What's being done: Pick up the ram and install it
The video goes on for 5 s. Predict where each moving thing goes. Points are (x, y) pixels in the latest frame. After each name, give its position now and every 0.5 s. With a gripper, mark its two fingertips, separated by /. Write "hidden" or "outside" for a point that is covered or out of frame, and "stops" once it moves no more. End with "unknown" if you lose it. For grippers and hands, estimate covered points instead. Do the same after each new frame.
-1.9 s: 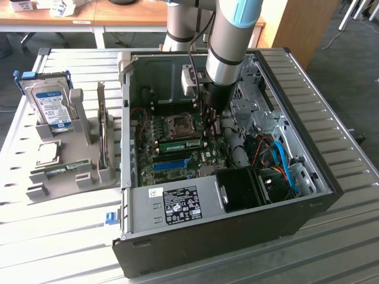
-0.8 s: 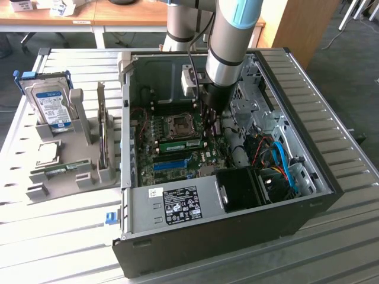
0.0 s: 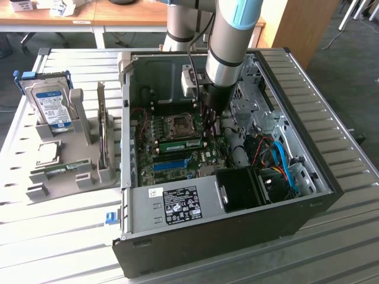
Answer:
black robot gripper: (203, 140)/(203, 137) (203, 140)/(203, 138) (203, 140)/(203, 138) (203, 140)/(203, 138) (203, 140)/(203, 138) (203, 141)/(203, 138) (204, 139)/(203, 136) (205, 136)/(204, 134) (206, 134)/(205, 131) (205, 132)/(205, 130) (199, 132)/(199, 130)

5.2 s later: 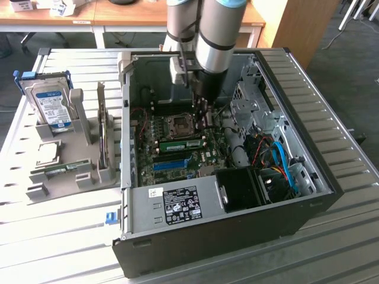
black robot gripper: (197, 133)/(196, 130) (190, 133)/(189, 131) (184, 133)/(183, 131) (180, 134)/(179, 131) (178, 134)/(177, 132) (175, 134)/(175, 132) (174, 134)/(174, 132) (174, 135)/(173, 132) (174, 136)/(173, 133) (174, 138)/(173, 135) (174, 139)/(174, 137)

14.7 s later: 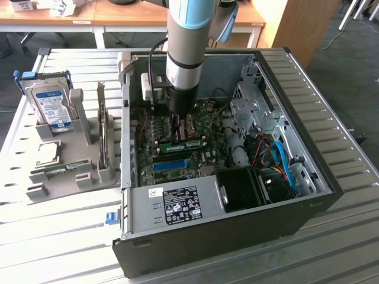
black robot gripper: (174, 144)/(174, 141) (174, 144)/(174, 141) (174, 143)/(174, 141) (174, 142)/(174, 140) (174, 139)/(174, 136) (174, 134)/(174, 131) (174, 129)/(174, 127) (174, 124)/(174, 122) (174, 120)/(174, 118) (174, 116)/(174, 113) (174, 111)/(174, 109)

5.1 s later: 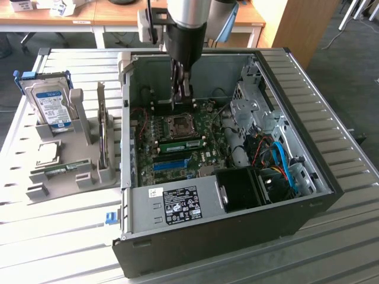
black robot gripper: (174, 110)/(174, 108) (174, 107)/(174, 104) (175, 105)/(174, 103) (175, 105)/(175, 103) (179, 105)/(179, 103) (183, 105)/(182, 102) (186, 105)/(186, 102) (189, 104)/(189, 102) stops

